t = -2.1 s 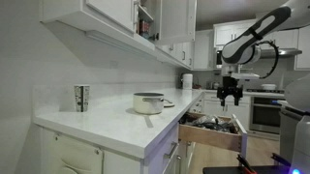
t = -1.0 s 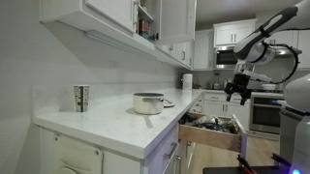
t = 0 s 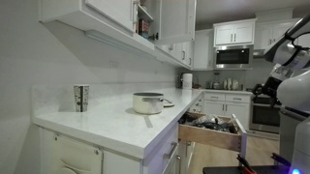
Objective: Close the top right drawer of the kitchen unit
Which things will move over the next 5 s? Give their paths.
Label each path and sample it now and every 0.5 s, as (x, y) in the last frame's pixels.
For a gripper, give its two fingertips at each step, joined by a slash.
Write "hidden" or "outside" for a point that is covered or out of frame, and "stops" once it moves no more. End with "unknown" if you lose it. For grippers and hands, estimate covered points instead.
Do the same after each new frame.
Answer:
gripper: (269, 109)/(253, 102) (284, 117)/(267, 109) (287, 119)/(269, 111) (288, 120)/(270, 112) (292, 124)/(276, 113) (281, 125)/(268, 115) (268, 126)/(257, 115) (260, 130)/(250, 121) (260, 137)/(249, 129) (254, 135)/(249, 131) (249, 131)/(249, 131)

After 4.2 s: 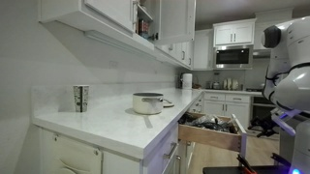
wooden drawer with white front: (212, 131) (211, 131) (210, 131) (208, 130) (199, 129) (191, 128) (186, 128) (181, 127) (174, 125) (170, 125) (168, 125)
gripper: (258, 137)/(249, 130) (252, 134)/(250, 132) (246, 130)/(246, 130) (237, 128)/(237, 128) (225, 125)/(225, 125) (217, 125)/(216, 125) (212, 126)/(212, 126) (205, 127)/(205, 127) (196, 127)/(196, 127) (191, 126)/(191, 126) (190, 126)/(189, 126)

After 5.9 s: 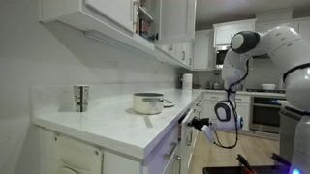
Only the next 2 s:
gripper: (188, 125)/(188, 125) (187, 122)/(187, 121) (187, 121)/(187, 121) (188, 123)/(186, 121) (229, 131)/(221, 126)

